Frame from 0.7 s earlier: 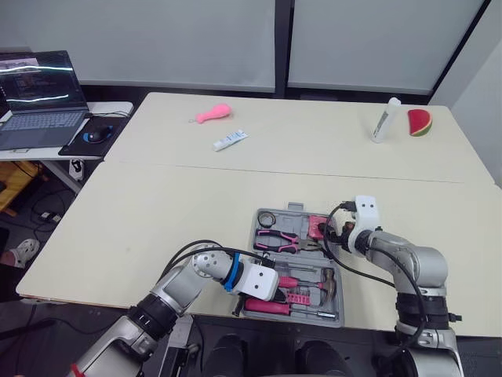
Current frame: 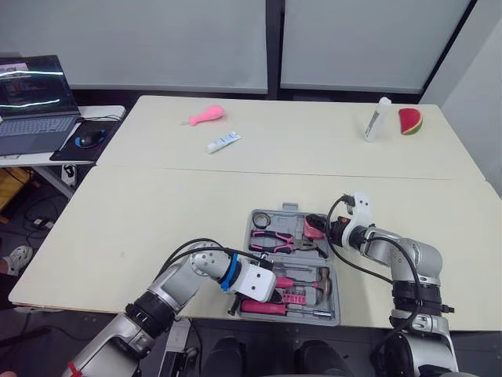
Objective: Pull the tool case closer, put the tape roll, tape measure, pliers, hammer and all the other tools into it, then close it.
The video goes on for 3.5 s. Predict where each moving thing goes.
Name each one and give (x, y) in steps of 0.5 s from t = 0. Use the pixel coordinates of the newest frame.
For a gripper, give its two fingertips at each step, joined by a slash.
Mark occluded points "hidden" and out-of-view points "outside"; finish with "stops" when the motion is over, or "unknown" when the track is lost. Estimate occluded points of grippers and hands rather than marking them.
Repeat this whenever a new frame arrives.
grey tool case: (290, 267) (288, 269) (287, 270) (285, 272) (288, 285) (289, 290) stops
pink tape measure: (315, 227) (316, 230) (317, 234) (318, 237) hidden hidden hidden hidden
black tape roll: (261, 220) (257, 224) (252, 229) (248, 233) hidden hidden hidden hidden
pink and black pliers: (282, 243) (279, 245) (277, 246) (274, 248) hidden hidden hidden hidden
left gripper: (282, 295)/(281, 299) (272, 296)/(271, 300) (262, 297)/(260, 301) (252, 298)/(250, 302) (221, 281)/(220, 285) (225, 274)/(224, 278) (240, 276)/(240, 280) (240, 276)/(239, 280)
right gripper: (307, 216)/(307, 220) (310, 217)/(305, 230) (312, 218)/(303, 240) (314, 218)/(301, 251) (356, 260)/(353, 303) (361, 280)/(360, 308) (344, 291)/(343, 297) (346, 286)/(345, 291)

